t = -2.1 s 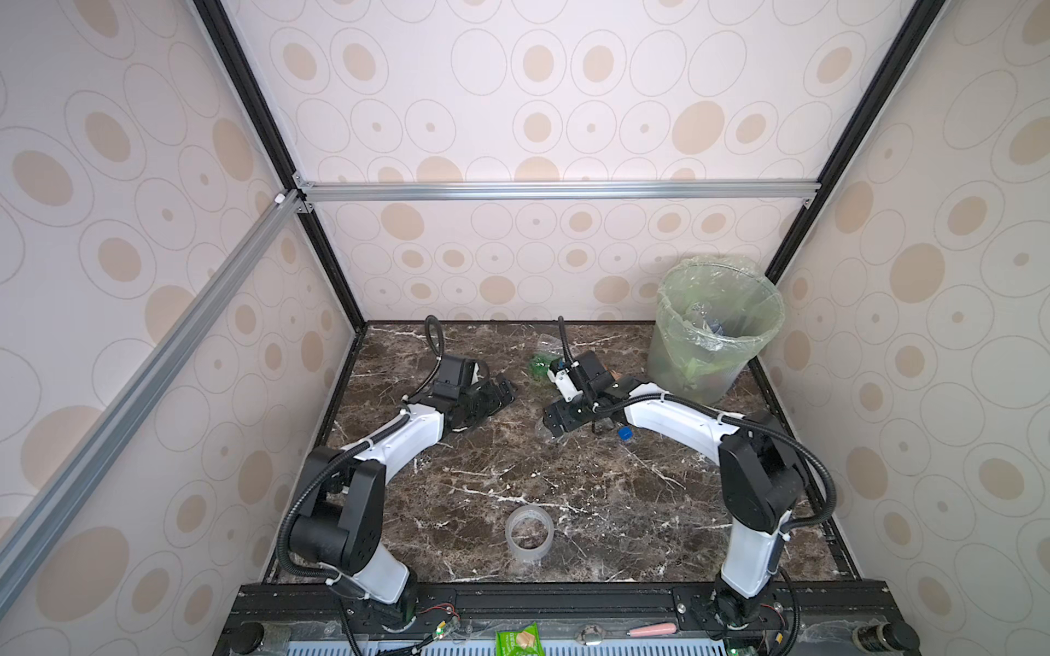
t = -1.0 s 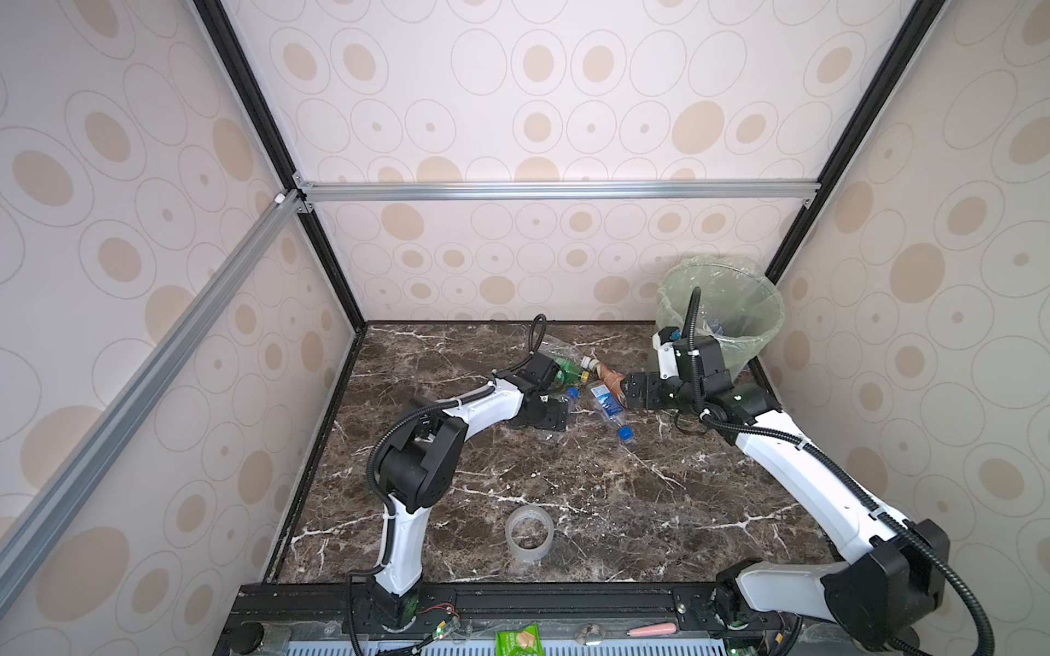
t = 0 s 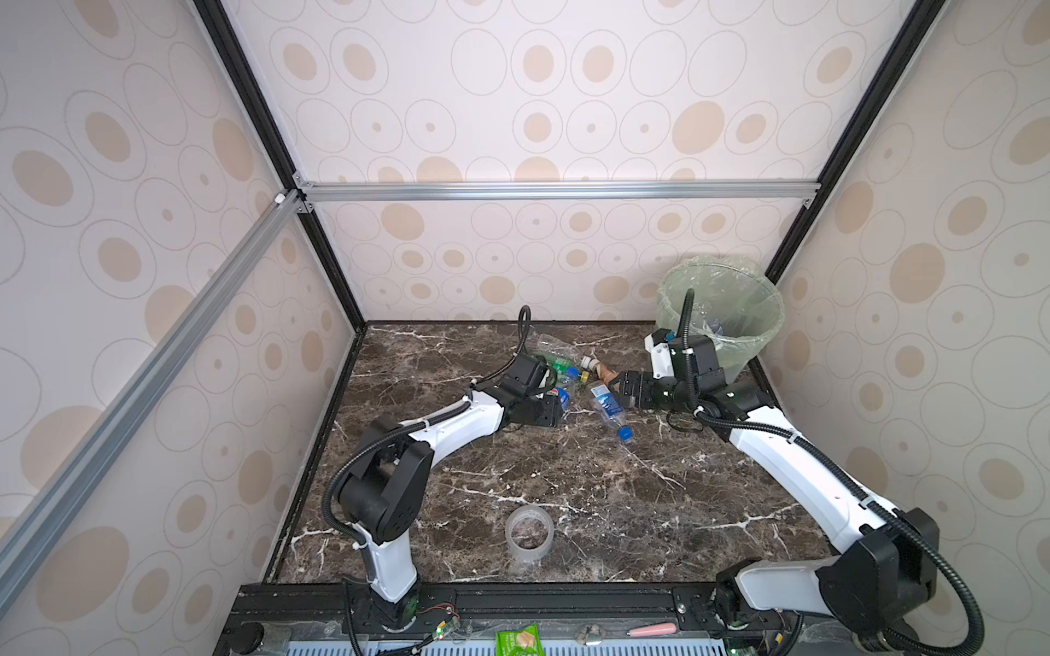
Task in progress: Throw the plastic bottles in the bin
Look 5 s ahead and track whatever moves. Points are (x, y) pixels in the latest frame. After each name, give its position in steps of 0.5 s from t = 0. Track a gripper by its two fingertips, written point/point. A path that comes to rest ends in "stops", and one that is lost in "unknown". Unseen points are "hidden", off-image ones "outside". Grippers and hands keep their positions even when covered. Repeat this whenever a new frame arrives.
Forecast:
Pepsi bottle with blue cap: (556, 397) (563, 361) (560, 357) (558, 356) (568, 345) (597, 317) (653, 266) (748, 218) (722, 325) stops
robot's left gripper: (538, 412)/(561, 414) (545, 380)/(570, 383) (544, 374)/(569, 378) (543, 376)/(570, 379) (540, 374)/(570, 378) (528, 376)/(566, 381) (568, 314)/(609, 327) (619, 297)/(662, 319) (609, 314)/(651, 336) (600, 323)/(642, 344) (543, 350)/(585, 362)
robot's right gripper: (610, 384)/(646, 386) (594, 345)/(623, 355) (556, 335)/(580, 346) (548, 339)/(563, 347) (549, 340)/(561, 347) (571, 318)/(584, 324) (647, 245)/(668, 246) (742, 206)/(775, 204) (714, 268)/(766, 272) (721, 251)/(777, 256) (631, 324)/(676, 319)

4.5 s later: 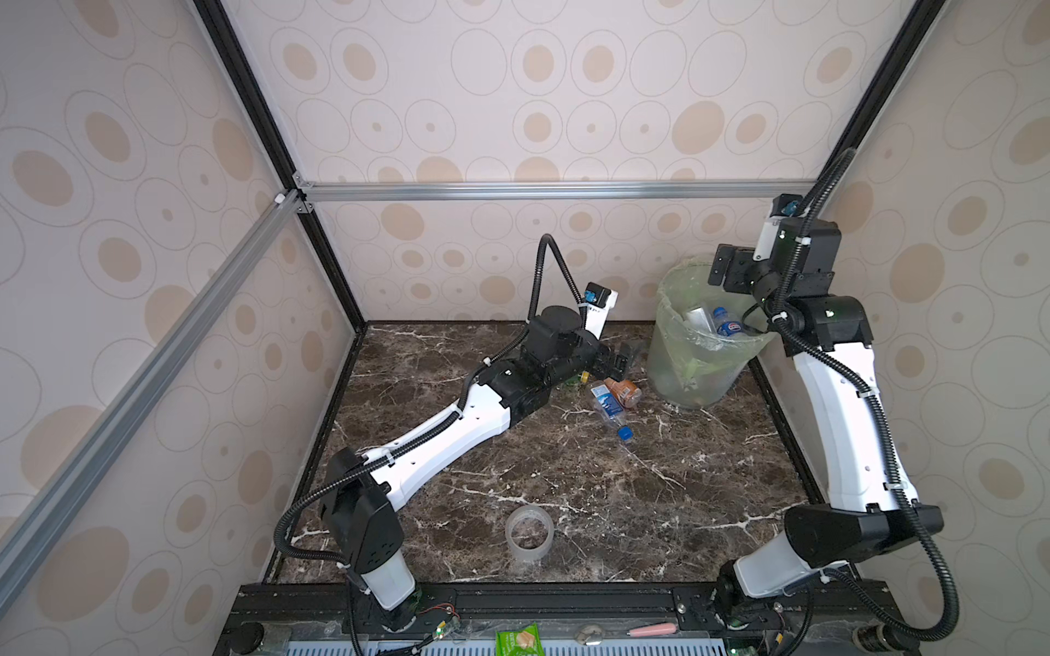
water bottle with blue label: (610, 410) (610, 410) (609, 410) (600, 411) (591, 411) (587, 412) (587, 412) (587, 412) (587, 412) (587, 412) (586, 396)
robot's left gripper: (600, 323)/(642, 344) (544, 350)/(585, 362) (516, 376)/(554, 374) (511, 380)/(550, 377) (506, 378)/(545, 374) (500, 382)/(540, 378) (535, 387)/(574, 387) (568, 406)/(606, 410) (573, 415)/(605, 420) (569, 421)/(593, 426) (573, 403)/(598, 409)
robot's right gripper: (722, 251)/(778, 256) (631, 324)/(676, 319) (595, 403)/(632, 396) (588, 418)/(623, 410) (574, 419)/(609, 412) (576, 410)/(611, 403) (624, 396)/(664, 395) (647, 388)/(687, 394) (644, 390)/(684, 396) (641, 387)/(679, 394) (622, 377)/(653, 389)

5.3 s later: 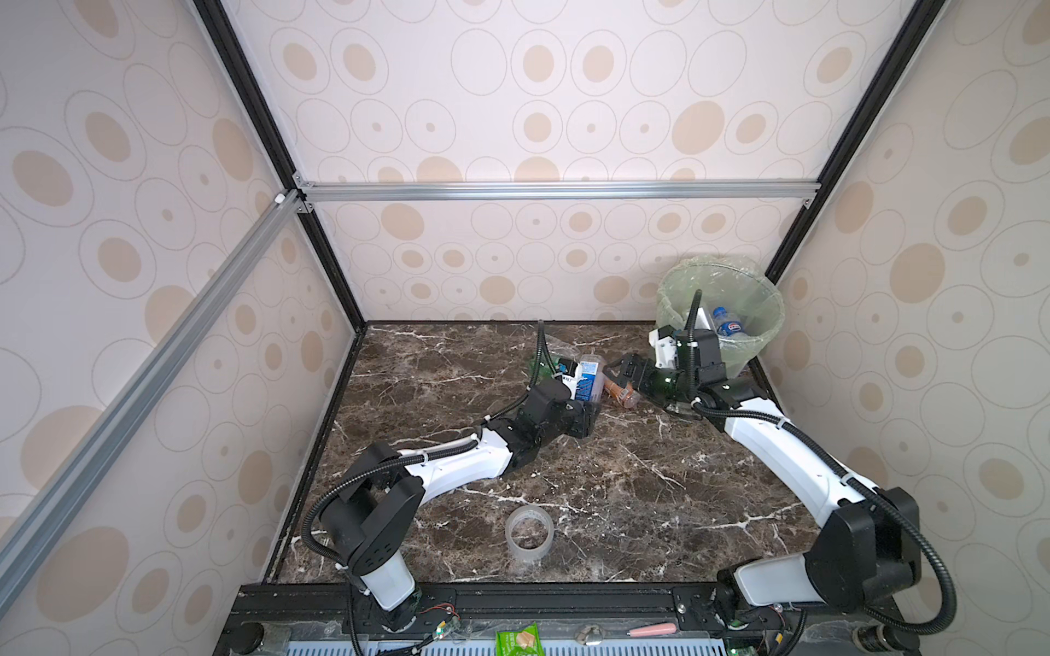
water bottle with blue label: (586, 389) (582, 390) (579, 392) (604, 359) (628, 326) (728, 253) (722, 302) (719, 332) (719, 333) hidden (719, 333)
robot's left gripper: (574, 400)/(599, 406) (573, 396)/(598, 402) (570, 400)/(595, 406) (564, 397)/(597, 406) (559, 372)/(601, 384) (598, 306)/(644, 324) (609, 309)/(653, 329) (604, 320)/(648, 339) (598, 330)/(641, 348) (526, 358)/(567, 364) (514, 374)/(553, 375)
robot's right gripper: (605, 369)/(632, 383) (580, 367)/(601, 379) (581, 365)/(593, 373) (584, 365)/(595, 372) (619, 301)/(633, 305) (735, 217)/(763, 217) (744, 216)/(793, 218) (735, 238)/(793, 244) (715, 244)/(770, 248) (617, 323)/(661, 313) (588, 382)/(624, 367)

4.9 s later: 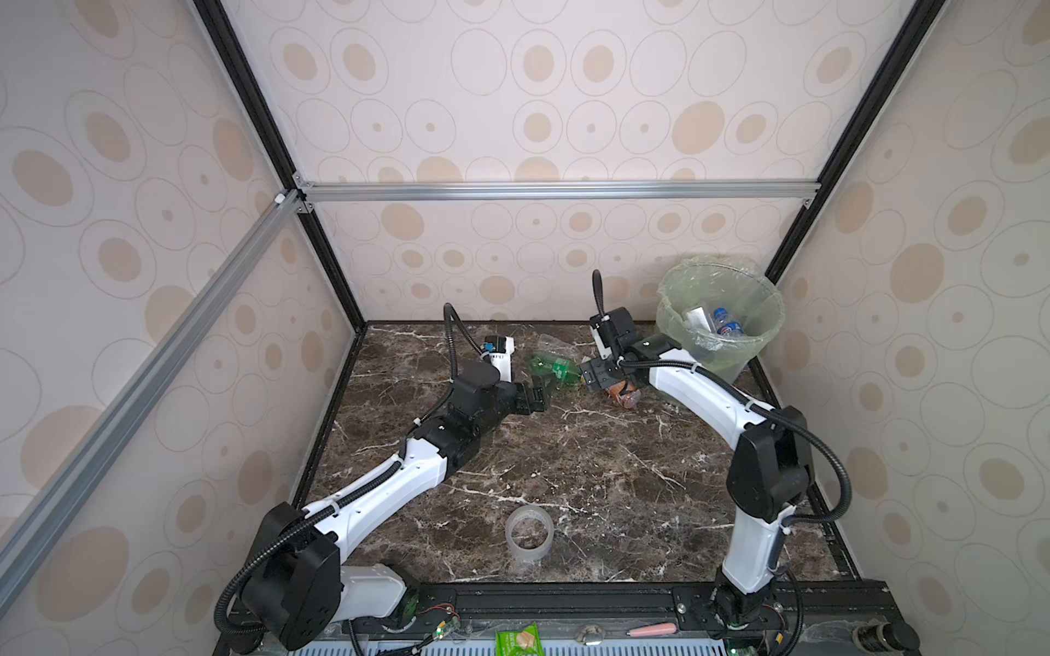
brown coffee bottle: (617, 384) (616, 386) (616, 387) (609, 394) (580, 418) (562, 422) (559, 423) (563, 422) (564, 418) (564, 417) (568, 408)
robot's left gripper: (514, 374)/(553, 375) (515, 375)/(553, 375) (516, 378)/(553, 378) (515, 381)/(552, 380) (511, 382)/(548, 380) (504, 396)/(540, 391) (531, 410)/(567, 406) (537, 432)/(573, 432) (537, 435)/(566, 436) (540, 431)/(569, 434) (549, 434)/(570, 436)
robot's right gripper: (589, 373)/(625, 359) (599, 387)/(633, 373) (609, 394)/(629, 385) (611, 413)/(629, 408) (567, 425)/(594, 424) (567, 412)/(603, 410) (601, 379)/(642, 376) (611, 375)/(652, 372) (607, 376)/(648, 373) stops

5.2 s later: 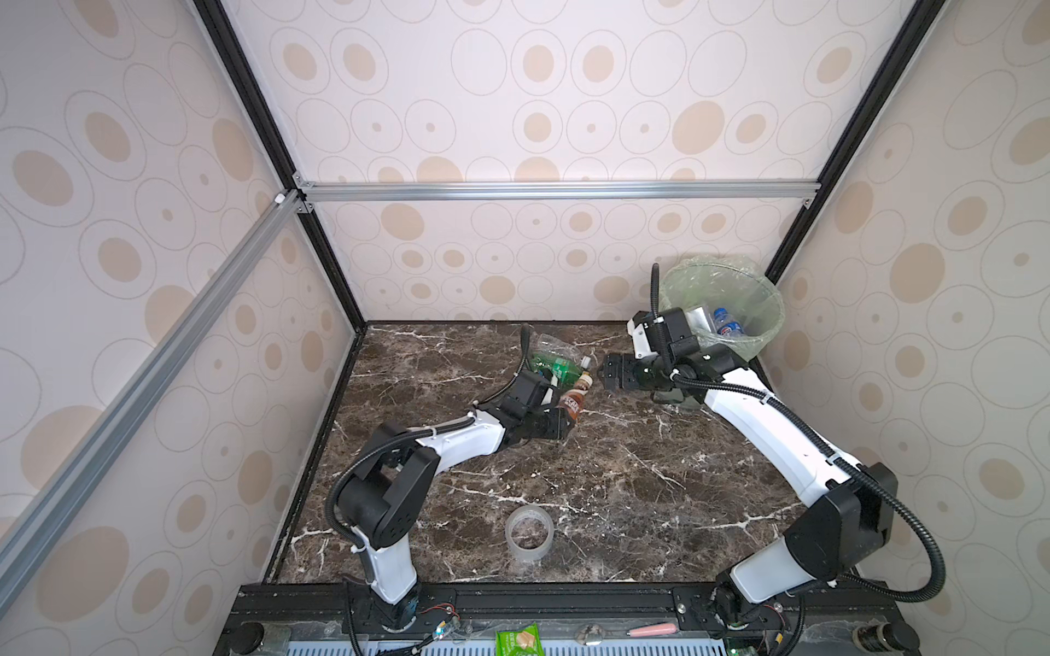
brown coffee bottle: (571, 402) (566, 356) (563, 358) (561, 359) (560, 359) (582, 353) (654, 341) (726, 328) hidden hidden hidden
robot's left gripper: (551, 422)/(571, 423) (554, 382)/(572, 381) (552, 384)/(570, 383) (551, 385)/(569, 384) (549, 387)/(569, 385) (538, 381)/(571, 380) (572, 317)/(612, 325) (605, 313)/(645, 325) (599, 320)/(639, 332) stops
robot's right gripper: (599, 372)/(637, 374) (582, 345)/(612, 356) (565, 333)/(586, 345) (562, 325)/(573, 332) (556, 332)/(564, 337) (570, 317)/(580, 320) (673, 238)/(691, 238) (781, 191)/(807, 191) (723, 246)/(778, 247) (743, 230)/(803, 235) (739, 232)/(799, 237)

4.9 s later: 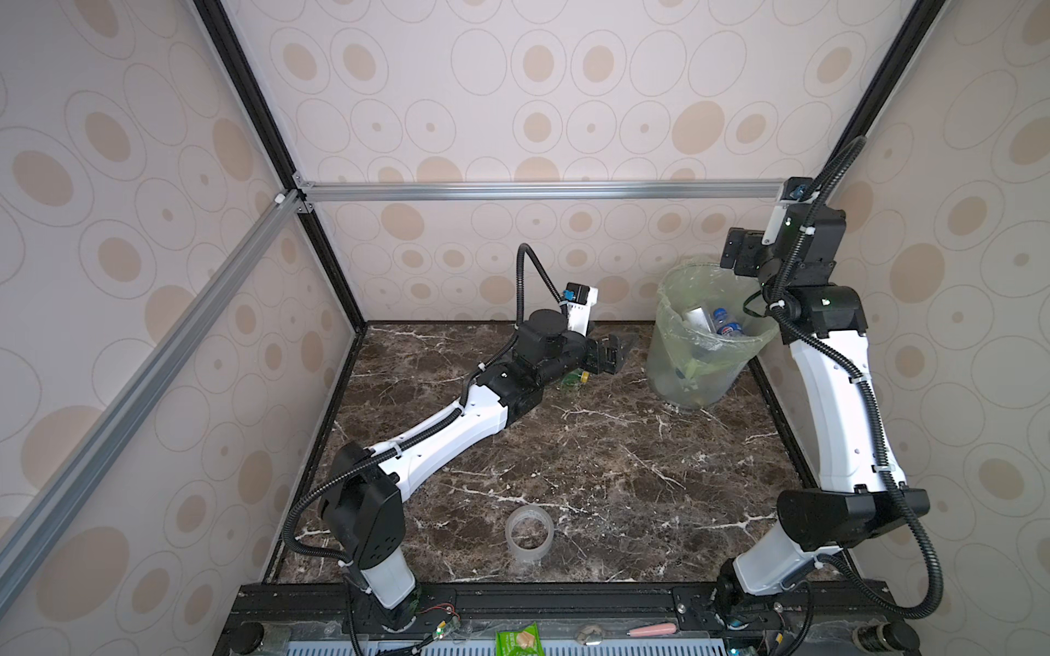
green bottle with yellow cap: (558, 371) (558, 371) (558, 371) (558, 371) (557, 371) (556, 372) (554, 375) (552, 366) (637, 249) (691, 315) (702, 348)
robot's left gripper: (596, 326)/(636, 338) (579, 333)/(618, 340) (500, 364)/(531, 351) (495, 374)/(524, 359) (497, 377)/(525, 362) (497, 378)/(525, 363) (497, 379)/(525, 364) (497, 379)/(525, 364) (523, 334)/(554, 329) (556, 328)/(588, 329) (549, 336)/(582, 337)
robot's right gripper: (740, 231)/(799, 236) (700, 244)/(755, 243) (566, 326)/(601, 310) (548, 357)/(573, 342) (541, 377)/(560, 361) (546, 375)/(565, 358) (549, 381)/(568, 361) (548, 382)/(562, 368) (607, 267)/(633, 255) (720, 263)/(768, 259) (647, 266)/(696, 253)

